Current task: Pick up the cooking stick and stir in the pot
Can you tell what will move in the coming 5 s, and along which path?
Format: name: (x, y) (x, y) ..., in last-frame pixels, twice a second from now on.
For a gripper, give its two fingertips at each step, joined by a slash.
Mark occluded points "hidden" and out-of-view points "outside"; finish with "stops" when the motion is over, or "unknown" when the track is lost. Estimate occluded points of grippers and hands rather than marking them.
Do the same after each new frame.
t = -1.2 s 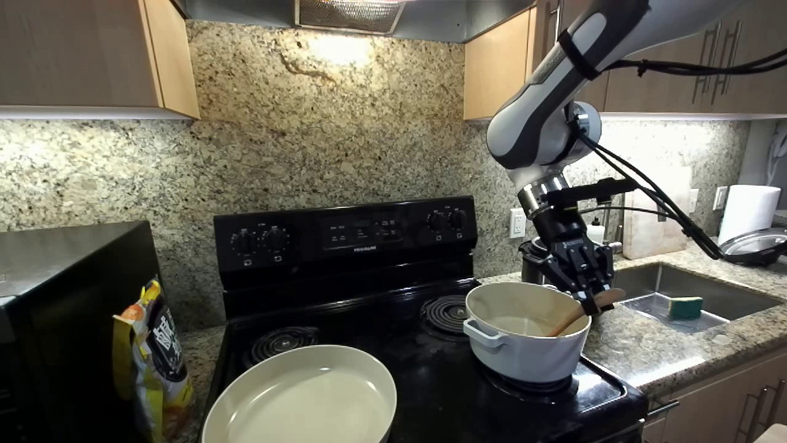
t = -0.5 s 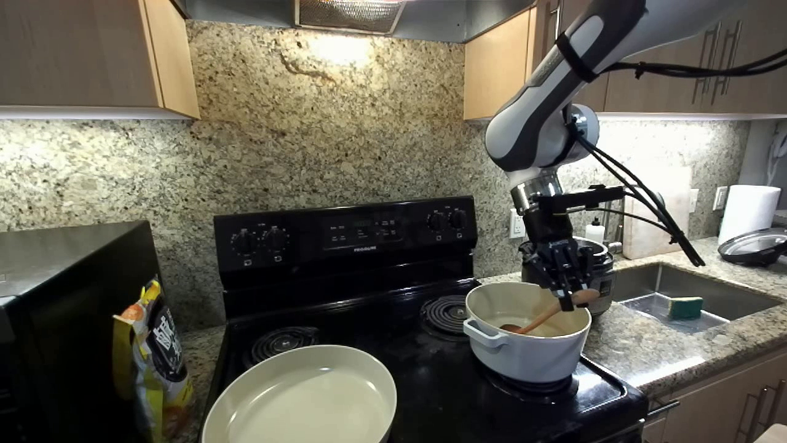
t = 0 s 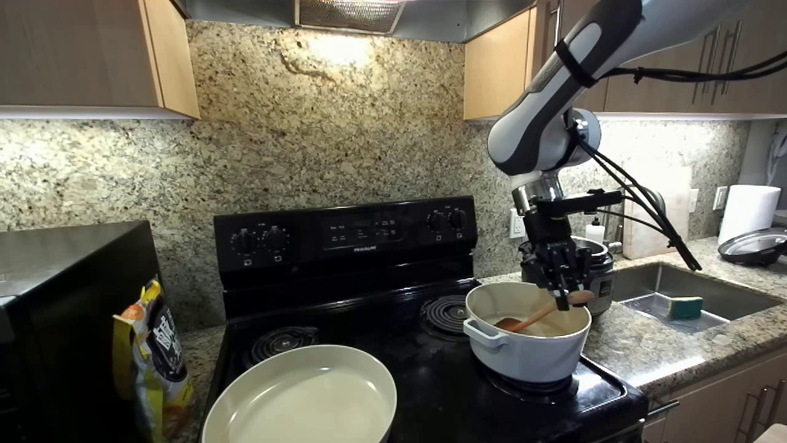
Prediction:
wooden spoon: (541, 315) (547, 316) (553, 323) (546, 324) (534, 317) (538, 316) (544, 317) (546, 322) (548, 327) (546, 331) (541, 332)
gripper: (578, 308)/(566, 311) (587, 309)/(575, 312) (593, 317)/(581, 321) (584, 318)/(573, 323) (569, 309)/(558, 313) (574, 312)/(563, 316) (583, 311)/(572, 315) (592, 318)/(581, 323) (595, 330)/(584, 335) (585, 338)/(573, 343) (590, 332)/(562, 342)

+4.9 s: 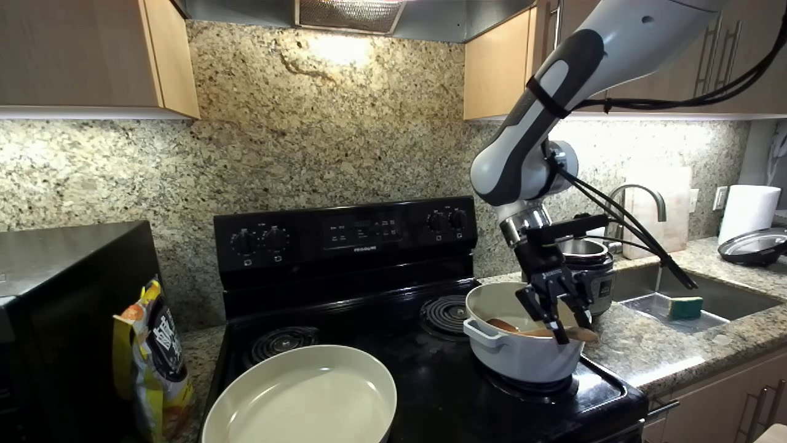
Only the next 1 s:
gripper: (588, 336)/(566, 344) (587, 314)/(547, 326) (593, 290)/(549, 300)

